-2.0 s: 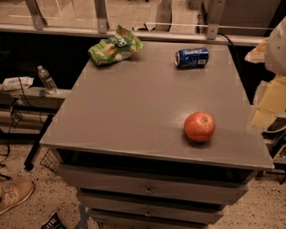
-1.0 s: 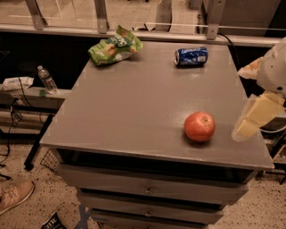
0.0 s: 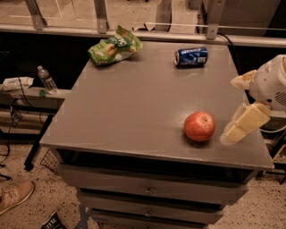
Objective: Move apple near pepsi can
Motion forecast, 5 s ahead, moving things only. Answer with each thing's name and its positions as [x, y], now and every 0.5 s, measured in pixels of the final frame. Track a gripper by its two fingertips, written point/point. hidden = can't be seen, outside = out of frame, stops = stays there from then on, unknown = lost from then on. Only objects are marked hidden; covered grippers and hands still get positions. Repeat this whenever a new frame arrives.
red apple: [199, 127] [199, 127] [199, 127] [199, 126] [199, 126] [199, 125] [200, 123] [205, 118] [210, 113] [219, 106] [217, 97]
robot gripper: [224, 143]/[231, 82] [220, 146]/[228, 87] [216, 148]/[225, 92] [211, 149]/[221, 98] [206, 145]/[213, 105] [201, 141]/[206, 111] [201, 137]/[206, 111] [206, 132]/[210, 107] [210, 127]/[215, 102] [218, 119]/[224, 95] [216, 110]/[223, 87]

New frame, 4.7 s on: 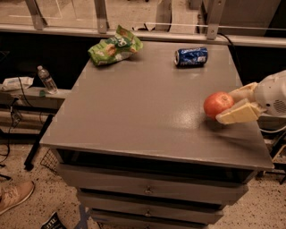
red apple: [219, 106] [217, 92] [214, 78] [210, 66] [208, 63] [206, 62] [205, 63] [204, 64] [202, 65] stops
robot gripper: [218, 119]/[224, 95] [215, 105]/[222, 84] [211, 89]/[219, 70] [206, 75]/[215, 59] [203, 72]/[213, 57] [201, 70]/[212, 56] [200, 71]/[210, 57] [199, 72]/[209, 58] [198, 72]/[208, 59] [196, 74]/[208, 59] [192, 76]/[210, 56]

